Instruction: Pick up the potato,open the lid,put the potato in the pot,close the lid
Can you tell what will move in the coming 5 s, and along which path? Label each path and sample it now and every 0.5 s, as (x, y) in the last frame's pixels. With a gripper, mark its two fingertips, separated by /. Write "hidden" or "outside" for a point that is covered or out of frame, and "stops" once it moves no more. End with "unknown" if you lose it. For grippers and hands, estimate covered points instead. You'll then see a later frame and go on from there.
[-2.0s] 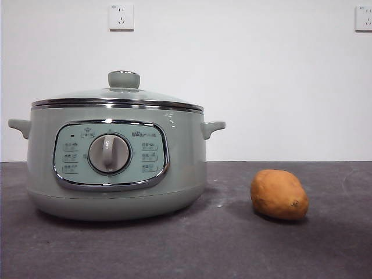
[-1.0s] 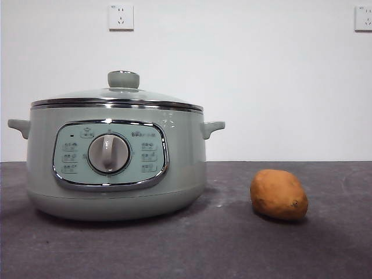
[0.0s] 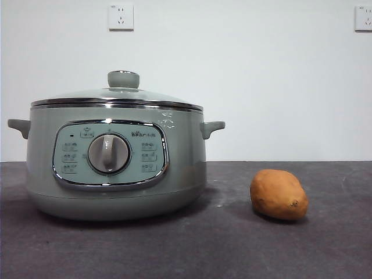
orange-brown potato: (279, 195) (279, 195) (279, 195) (277, 196) (291, 137) (347, 45) (363, 25) (352, 20) (271, 53) (153, 88) hidden
glass pot lid with knob: (118, 97) (118, 97) (118, 97) (118, 97) (118, 97) (118, 97) (116, 92) (107, 66) (76, 2) hidden hidden
left gripper: outside outside outside outside outside (80, 50)/(111, 28) (105, 80)/(140, 71) (95, 50)/(128, 42) outside outside outside
right gripper: outside (321, 1)/(348, 15) (255, 75)/(305, 87) (244, 197)/(301, 191) (257, 139)/(314, 131) (310, 49)/(368, 25) (328, 28)/(371, 10) (316, 21)/(371, 4) (237, 52)/(300, 50) (130, 90)/(173, 88) (108, 148)/(147, 148)

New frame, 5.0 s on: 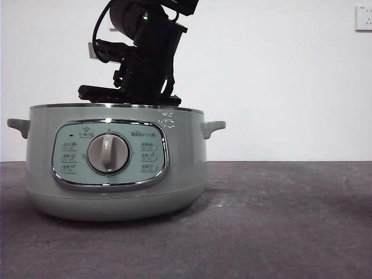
glass pot lid with knob: hidden hidden (64, 10) (112, 59) (123, 90) (121, 96) stops
left gripper: outside outside outside (109, 37)/(142, 42) (115, 76)/(148, 76) (114, 84)/(145, 83) outside outside outside outside outside
right gripper: (108, 148)/(146, 148) (103, 148)/(152, 150) outside outside outside outside outside outside (317, 0)/(339, 2) stops

